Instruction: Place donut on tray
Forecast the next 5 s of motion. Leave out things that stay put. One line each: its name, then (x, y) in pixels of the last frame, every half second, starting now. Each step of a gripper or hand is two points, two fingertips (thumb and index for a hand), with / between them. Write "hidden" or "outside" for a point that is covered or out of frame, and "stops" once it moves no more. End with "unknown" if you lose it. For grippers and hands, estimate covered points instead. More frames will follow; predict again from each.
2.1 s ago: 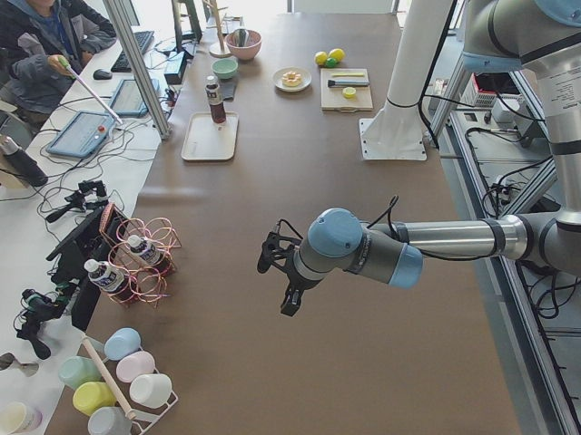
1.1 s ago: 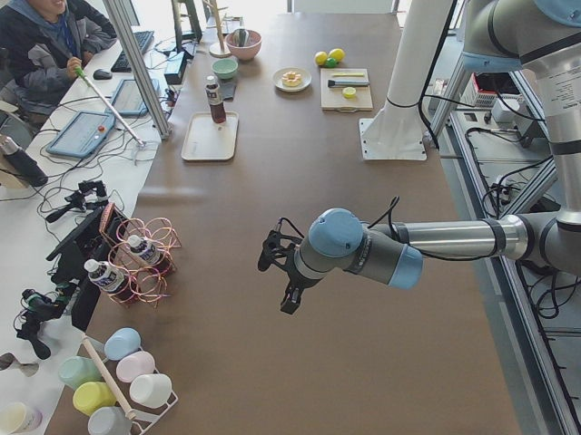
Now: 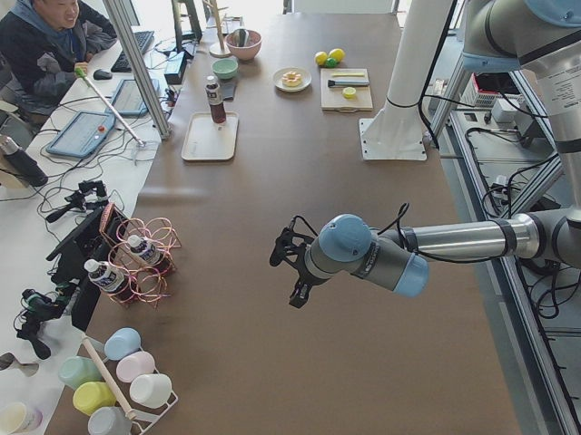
white plate: (292, 80) (292, 80) (292, 80) (292, 80) (292, 80) (288, 81) (280, 82) (274, 85) (271, 90) stops
golden twisted donut: (291, 79) (291, 79) (291, 79) (291, 79) (291, 79) (288, 80) (283, 82) (279, 83) hidden hidden hidden
left gripper: (291, 304)/(299, 307) (290, 302)/(297, 305) (288, 300)/(295, 303) (288, 300)/(295, 303) (288, 300)/(295, 303) (275, 281)/(282, 283) (259, 227)/(266, 228) (257, 155)/(263, 155) (277, 118)/(281, 118) (276, 115)/(280, 115) (275, 112)/(280, 112)
right gripper: (283, 14)/(285, 13) (283, 35)/(284, 33) (282, 56)/(283, 54) (284, 64)/(285, 61) (286, 70)/(287, 67) (285, 71)/(286, 68) (282, 71)/(283, 69) (279, 75)/(280, 73) (279, 78)/(280, 76) (281, 77)/(282, 75) (284, 76)/(285, 74)

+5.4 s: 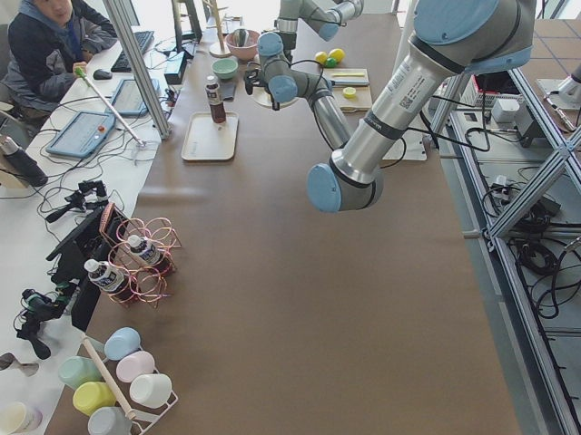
white plate: (275, 94) (266, 99) (257, 104) (240, 115) (219, 129) (209, 136) stops
golden twisted donut: hidden hidden (257, 106) (244, 114) (222, 128) (211, 135) stops
left gripper: (274, 110)/(279, 110) (268, 115)/(272, 115) (261, 120)/(266, 120) (246, 130)/(251, 130) (226, 143)/(232, 143) (217, 151)/(222, 151) (218, 152)/(223, 152) (221, 160)/(227, 160) (229, 178)/(235, 178) (236, 204)/(242, 205) (242, 256)/(249, 258)
right gripper: (286, 75)/(287, 73) (281, 72)/(282, 69) (275, 68)/(276, 66) (270, 57)/(271, 54) (264, 41)/(265, 38) (263, 30)/(264, 27) (267, 24)/(267, 22) (270, 19)/(271, 18) (274, 16)/(275, 14) (278, 12)/(279, 10) (282, 8)/(283, 6)
hand on the left: (83, 64)/(85, 72) (83, 64)/(85, 72) (83, 64)/(85, 72) (83, 64)/(85, 72) (83, 64)/(85, 72) (83, 64)/(86, 72) (83, 64)/(86, 72) (87, 67)/(91, 75) (98, 76)/(103, 84) (104, 81)/(112, 89) (100, 76)/(107, 80)

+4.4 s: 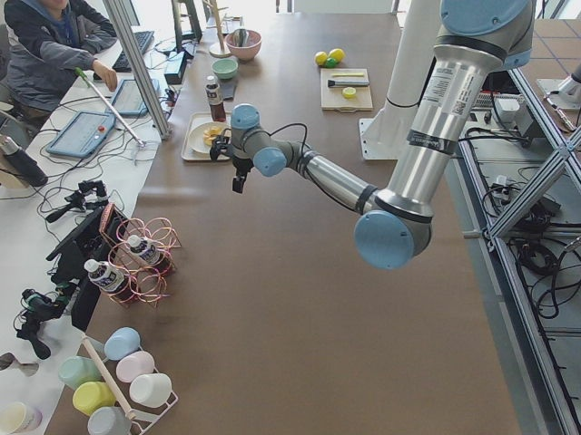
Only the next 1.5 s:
left gripper: (234, 191)/(241, 192) (240, 243)/(247, 245) (247, 268)/(254, 271) (252, 279)/(260, 282)
hand on the left: (105, 82)/(113, 91) (101, 77)/(108, 82) (88, 69)/(94, 72) (73, 61)/(75, 63)

